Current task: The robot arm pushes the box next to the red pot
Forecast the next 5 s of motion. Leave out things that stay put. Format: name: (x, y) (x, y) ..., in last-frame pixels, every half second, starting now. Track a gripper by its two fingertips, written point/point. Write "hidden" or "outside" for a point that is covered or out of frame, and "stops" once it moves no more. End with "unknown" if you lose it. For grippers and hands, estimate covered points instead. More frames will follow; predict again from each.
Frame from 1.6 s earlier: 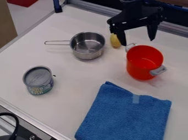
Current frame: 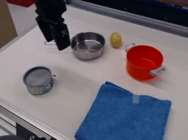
tuna fish can: (38, 80) (38, 80) (38, 80) (39, 80) (40, 80) (41, 80) (56, 81) (74, 80) (95, 75) (103, 71) (109, 69)
black robot gripper: (49, 41)/(61, 50) (32, 52)/(42, 62) (14, 63)/(22, 74) (1, 73)/(8, 85) (8, 77)/(15, 91) (15, 82)/(23, 96) (32, 81)/(41, 96) (53, 79)/(62, 94) (73, 74)/(85, 88) (81, 71)/(95, 84) (88, 68)/(102, 80)

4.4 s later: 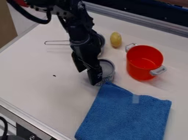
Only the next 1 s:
tuna fish can: (102, 72) (108, 70) (114, 67)
black robot gripper: (80, 72)/(94, 85) (86, 68)/(100, 81) (93, 65)/(107, 77)

